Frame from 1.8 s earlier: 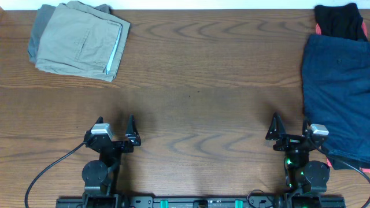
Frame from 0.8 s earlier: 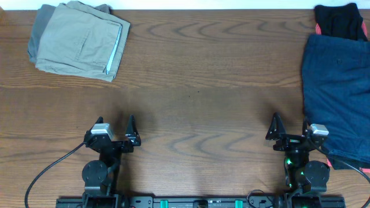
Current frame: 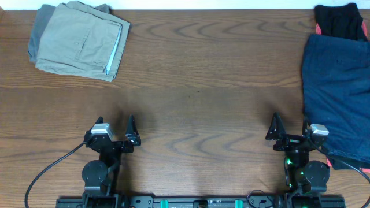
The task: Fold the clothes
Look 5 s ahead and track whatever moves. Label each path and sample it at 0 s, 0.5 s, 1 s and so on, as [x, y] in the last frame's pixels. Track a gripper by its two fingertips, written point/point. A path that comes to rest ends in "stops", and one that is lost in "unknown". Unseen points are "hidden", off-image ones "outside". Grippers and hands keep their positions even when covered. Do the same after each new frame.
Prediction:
navy blue shorts: [341, 97] [341, 97] [341, 97] [341, 97] [341, 97] [341, 97] [341, 97] [341, 97] [339, 97] [336, 97] [267, 96]
robot's right gripper: [276, 114]/[303, 117] [256, 122]/[269, 120] [260, 123]/[274, 111] [291, 58]/[324, 65] [301, 37]/[336, 38] [309, 48]/[338, 46] [307, 54]/[330, 51] [320, 55]/[320, 55] [338, 40]/[338, 40] [368, 18]/[368, 18] [264, 7]/[264, 7]

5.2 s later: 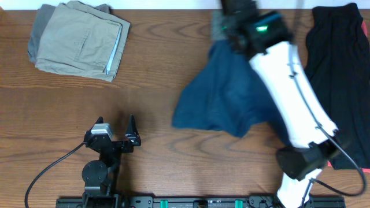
navy blue shorts: [237, 95] [206, 107] [188, 114] [188, 114] [188, 114] [188, 114] [188, 114] [187, 113] [186, 105] [193, 100] [193, 100]
robot's right gripper: [218, 24]/[218, 24] [144, 74]/[144, 74] [131, 89]/[151, 75] [201, 70]/[232, 63] [254, 78]/[287, 80] [280, 98]/[307, 109] [273, 100]/[294, 110] [278, 101]/[278, 101] [272, 63]/[272, 63] [256, 17]/[277, 26] [251, 59]/[277, 69]

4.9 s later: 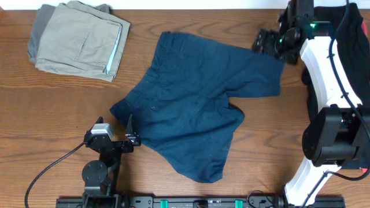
navy blue shorts: [193, 100] [193, 100] [193, 100] [193, 100] [193, 100] [193, 100] [195, 100] [207, 97] [215, 96] [223, 96] [226, 95]
robot's right gripper: [253, 48]/[278, 57] [243, 86]/[266, 93] [236, 118]/[261, 120] [232, 147]/[250, 147] [222, 147]/[236, 147] [228, 145]/[231, 145] [243, 147]/[243, 147] [274, 125]/[274, 125] [310, 110]/[311, 111] [291, 101]/[319, 116] [282, 109]/[311, 122]

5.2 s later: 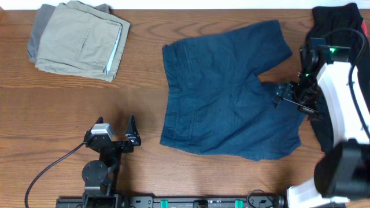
navy blue shorts: [226, 95] [226, 95] [226, 95] [226, 95] [226, 95] [226, 95] [226, 95] [226, 95] [225, 96] [221, 99] [218, 101]
robot's left gripper: [103, 118]/[132, 117] [105, 118]/[133, 116] [122, 121]/[148, 124] [116, 123]/[146, 121] [132, 131]/[162, 133] [146, 142]/[174, 138] [149, 148]/[173, 133] [155, 149]/[172, 137] [171, 143]/[172, 143] [158, 136]/[159, 136] [151, 133]/[152, 132]
robot's right gripper: [278, 107]/[307, 119] [264, 113]/[298, 122] [250, 127]/[282, 133] [250, 117]/[281, 125] [284, 109]/[312, 125] [284, 111]/[312, 126] [284, 110]/[312, 125] [284, 110]/[312, 125] [284, 112]/[312, 127] [285, 118]/[314, 133] [263, 145]/[287, 160]

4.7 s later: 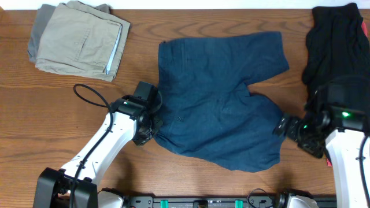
navy blue shorts: [218, 101] [218, 101] [218, 101] [218, 101] [218, 100] [212, 100] [213, 115] [224, 136] [217, 91] [206, 78] [203, 85]
robot's left gripper: [152, 133]/[153, 132] [151, 133]/[152, 132] [151, 133]/[151, 132] [151, 133]/[151, 132] [151, 133]/[152, 132] [147, 118]/[148, 118] [125, 117]/[126, 117] [84, 120]/[85, 120] [114, 38]/[115, 38] [136, 30]/[137, 30] [132, 46]/[133, 46]
robot's right gripper: [276, 131]/[302, 146] [258, 147]/[281, 162] [261, 149]/[283, 169] [260, 152]/[279, 171] [268, 161]/[268, 161] [287, 142]/[287, 142] [324, 122]/[324, 122] outside [337, 31]/[337, 31] [288, 29]/[288, 29] [282, 52]/[282, 52]

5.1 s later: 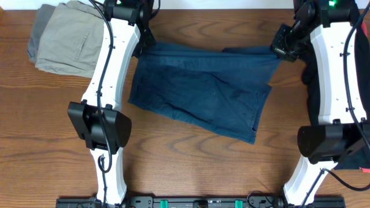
navy blue shorts: [203, 87] [198, 92] [194, 95] [193, 95] [193, 95] [193, 95] [191, 97] [217, 112] [217, 112] [207, 110] [198, 108]
robot's left gripper: [132, 50]/[132, 50] [121, 85]/[124, 84] [116, 97]/[119, 96] [112, 98]/[117, 97] [129, 89]/[129, 89] [142, 103]/[143, 103] [129, 107]/[130, 106] [116, 120]/[117, 120] [159, 85]/[159, 85] [169, 90]/[170, 89] [156, 90]/[157, 90]
robot's right gripper: [281, 57]/[281, 57] [258, 93]/[258, 93] [257, 110]/[257, 110] [238, 119]/[268, 120] [245, 105]/[246, 105] [238, 123]/[238, 123] [241, 134]/[241, 134] [278, 136]/[278, 136] [257, 92]/[258, 92] [248, 85]/[248, 85] [250, 89]/[250, 89]

